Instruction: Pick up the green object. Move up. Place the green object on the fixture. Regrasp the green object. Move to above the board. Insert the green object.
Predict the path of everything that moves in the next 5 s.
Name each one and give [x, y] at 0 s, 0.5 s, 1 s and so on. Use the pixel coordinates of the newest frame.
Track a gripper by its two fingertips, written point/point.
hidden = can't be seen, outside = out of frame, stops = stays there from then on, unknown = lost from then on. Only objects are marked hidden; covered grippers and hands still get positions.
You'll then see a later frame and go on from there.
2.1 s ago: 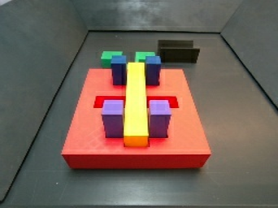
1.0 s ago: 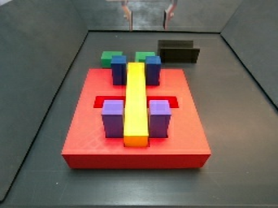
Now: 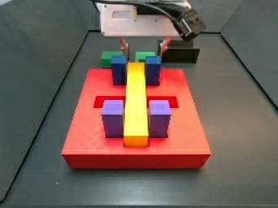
green arch-shaped block: [128, 62] [128, 62] [128, 62] [128, 62] [128, 62] [128, 62] [128, 62] [128, 62] [126, 61] [125, 58] [125, 48]
gripper: [158, 59]/[128, 59] [150, 63]/[120, 63] [144, 66]/[115, 65] [142, 69]/[114, 68] [142, 70]/[113, 68] [142, 71]/[113, 69] [136, 71]/[118, 70] [134, 71]/[121, 70] [131, 69]/[119, 69] [132, 68]/[119, 67] [131, 52]/[117, 52]

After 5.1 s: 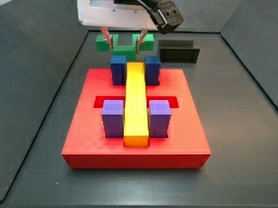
green arch-shaped block: [125, 46] [141, 26] [156, 2] [161, 0] [164, 2] [163, 9] [168, 12] [174, 20] [180, 26] [185, 32] [184, 38]
gripper: [131, 52]/[117, 52] [145, 31]/[131, 31] [162, 4]/[147, 4] outside [171, 0]/outside [172, 4]/[159, 1] [177, 6]/[163, 4] [182, 13]/[169, 12] [189, 20]/[175, 19] [194, 26]/[180, 26] [193, 32]/[180, 32]

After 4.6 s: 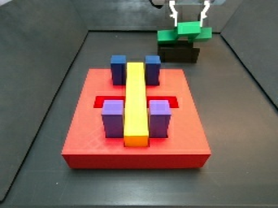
green arch-shaped block: [185, 33] [184, 39] [182, 41] stops
gripper: [194, 27]/[181, 28] [192, 34]/[180, 34] [190, 37]/[178, 37] [198, 35]/[170, 35] [201, 27]/[172, 26] [206, 20]/[176, 19] [212, 18]/[181, 21] [217, 17]/[185, 19] [223, 17]/[191, 17] [212, 23]/[182, 23] [201, 30]/[173, 31]

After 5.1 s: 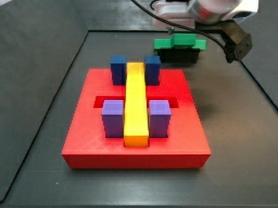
green arch-shaped block: [181, 43] [181, 43] [181, 43] [179, 43] [179, 43] [179, 43] [179, 40] [180, 35] hidden hidden hidden
gripper: [199, 31]/[171, 32] [198, 35]/[170, 36] [196, 39]/[168, 40] [194, 43]/[167, 45] [187, 43]/[175, 44] [189, 42]/[177, 43] [188, 41]/[176, 43] [194, 12]/[181, 13] outside outside outside

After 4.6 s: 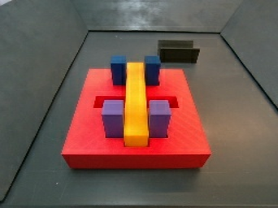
green arch-shaped block: hidden hidden hidden [144, 8] [145, 46] [142, 64] [138, 67] [138, 68] [139, 68] [140, 69] [132, 67]
gripper: outside outside outside outside [157, 29]/[132, 29] [154, 51]/[130, 52] [149, 54]/[126, 55] [148, 56]/[125, 57] [151, 56]/[127, 58] [149, 56]/[126, 58] [137, 53]/[114, 55]

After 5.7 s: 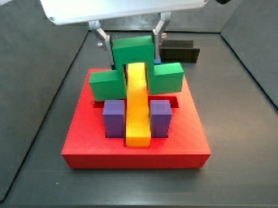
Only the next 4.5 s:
green arch-shaped block: [135, 71] [136, 73] [137, 74] [137, 77] [136, 79] [138, 81] [138, 83] stops
gripper: [145, 57]/[123, 60] [146, 56]/[124, 59] [145, 59]/[123, 62] [148, 63]/[125, 65] [145, 68]/[124, 69] [148, 71]/[126, 72] [149, 74]/[127, 75] [149, 74]/[127, 74] [148, 73]/[127, 74] [146, 74]/[125, 74]

